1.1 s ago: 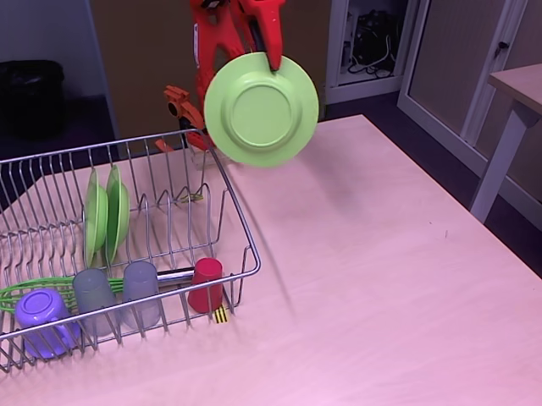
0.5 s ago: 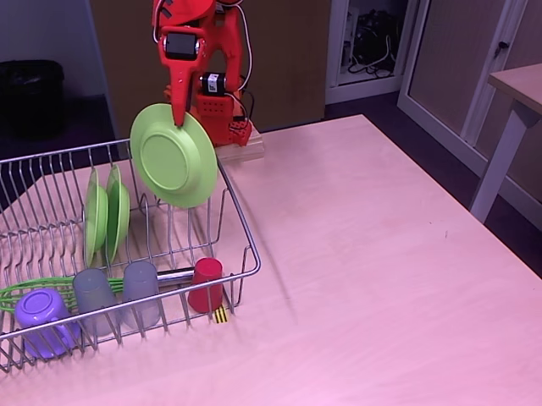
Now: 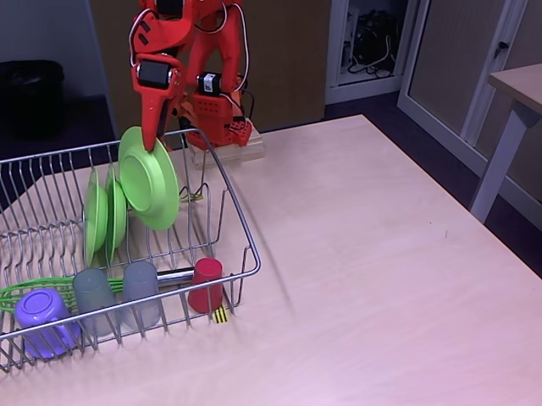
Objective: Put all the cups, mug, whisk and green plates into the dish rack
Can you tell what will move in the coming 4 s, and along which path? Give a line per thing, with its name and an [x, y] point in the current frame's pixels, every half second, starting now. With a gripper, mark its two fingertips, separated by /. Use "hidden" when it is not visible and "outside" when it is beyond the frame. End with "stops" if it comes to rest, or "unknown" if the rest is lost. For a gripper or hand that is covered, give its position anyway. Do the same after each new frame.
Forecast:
green plate: [148, 178] [147, 193] [147, 208] stops
gripper: [150, 153]/[149, 153] [147, 174]/[147, 174] [157, 185]/[149, 191] [204, 161]/[205, 160] [291, 161]/[296, 163] [295, 174]/[295, 174] [291, 163]/[291, 163] stops

